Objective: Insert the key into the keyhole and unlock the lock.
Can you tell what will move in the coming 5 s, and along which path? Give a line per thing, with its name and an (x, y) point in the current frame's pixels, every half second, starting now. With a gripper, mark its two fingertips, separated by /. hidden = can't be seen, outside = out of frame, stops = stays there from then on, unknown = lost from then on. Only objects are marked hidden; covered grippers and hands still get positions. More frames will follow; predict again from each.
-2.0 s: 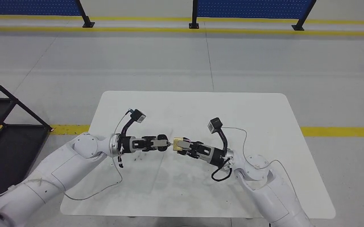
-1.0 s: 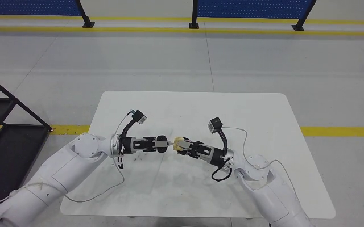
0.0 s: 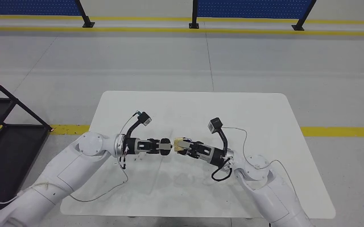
robot's left gripper: (172, 148)/(172, 148) (173, 147)/(173, 147) (172, 146)/(172, 146) (171, 146)/(171, 146) (172, 144)/(172, 144) (171, 144)/(171, 145) (166, 138)/(166, 147) (164, 147)/(161, 145) (168, 144)/(165, 144) (171, 143)/(171, 143) (173, 141)/(172, 141)

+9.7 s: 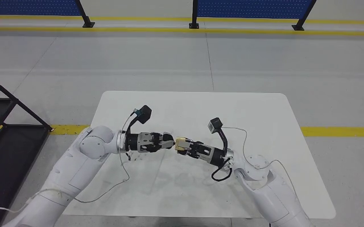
brass padlock: (183, 145) (183, 144) (184, 144) (184, 144) (184, 144) (184, 144) (184, 144) (184, 144) (186, 147) (188, 151) (190, 154)
silver key: (175, 144) (175, 143) (175, 143) (175, 143) (175, 144) (175, 144) (175, 144) (175, 144) (178, 147) (182, 151) (184, 154)
robot's left gripper: (175, 143)/(175, 143) (174, 143)/(174, 144) (175, 143)/(175, 143) (175, 144)/(175, 144) (175, 144)/(175, 144) (176, 144)/(176, 144) (176, 146)/(176, 146) (150, 122)/(160, 155) (138, 120)/(150, 156) stops
robot's right gripper: (176, 145)/(176, 145) (176, 145)/(176, 145) (176, 145)/(176, 145) (176, 145)/(176, 145) (176, 145)/(176, 145) (176, 145)/(176, 145) (176, 145)/(176, 145) (176, 145)/(176, 145) (177, 144)/(177, 145) (183, 152)/(184, 152) (185, 155)/(185, 155)

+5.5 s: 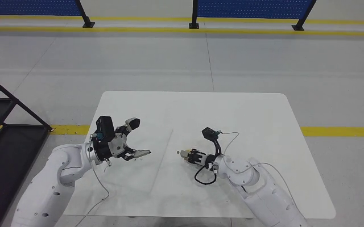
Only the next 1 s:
robot's right gripper: (179, 154)/(191, 158) (175, 153)/(197, 151) (173, 149)/(197, 136)

